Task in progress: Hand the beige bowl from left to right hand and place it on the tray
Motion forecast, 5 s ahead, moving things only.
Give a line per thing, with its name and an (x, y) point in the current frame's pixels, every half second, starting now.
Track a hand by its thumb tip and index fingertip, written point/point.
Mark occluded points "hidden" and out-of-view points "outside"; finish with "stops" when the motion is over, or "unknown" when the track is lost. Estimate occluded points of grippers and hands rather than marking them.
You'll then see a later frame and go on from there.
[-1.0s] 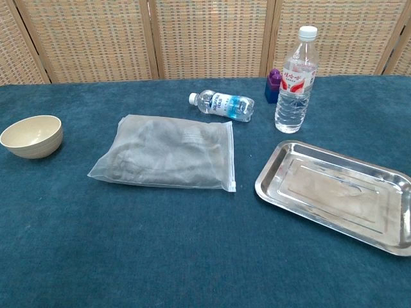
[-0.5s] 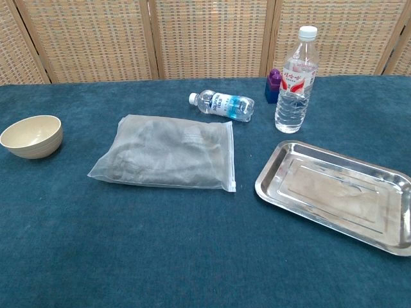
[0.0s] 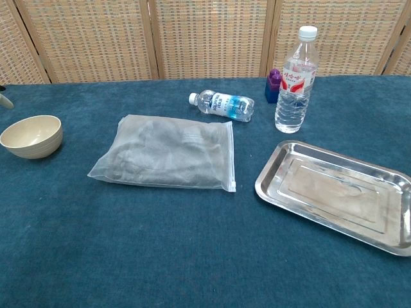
beige bowl: (32, 137) (32, 137) (33, 117) (107, 151) (151, 202) (189, 219) (196, 221) stops
left robot hand: (0, 138)/(13, 107) (30, 161)/(35, 142) (32, 142)/(22, 130) (93, 187)/(83, 173) (127, 231)/(120, 220) (158, 245)/(175, 231) (123, 212)/(188, 171) (38, 124)/(74, 44) outside outside outside
right robot hand: outside outside outside outside outside outside outside outside (367, 206)/(280, 141) (298, 238)/(212, 199) (264, 251)/(214, 233)

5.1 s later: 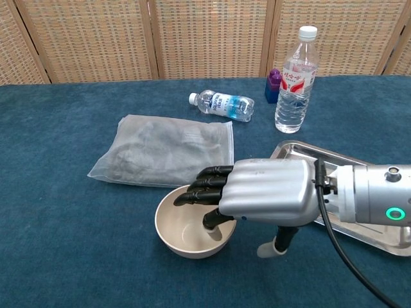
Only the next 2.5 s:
beige bowl: (196, 221) (194, 223) (268, 126) (327, 153) (349, 173) (344, 173)
right robot hand: (259, 253)/(219, 239) (232, 233)/(225, 230) (305, 139)/(301, 135) (362, 157)/(359, 153) (388, 193)/(344, 165) (410, 138)/(361, 94)

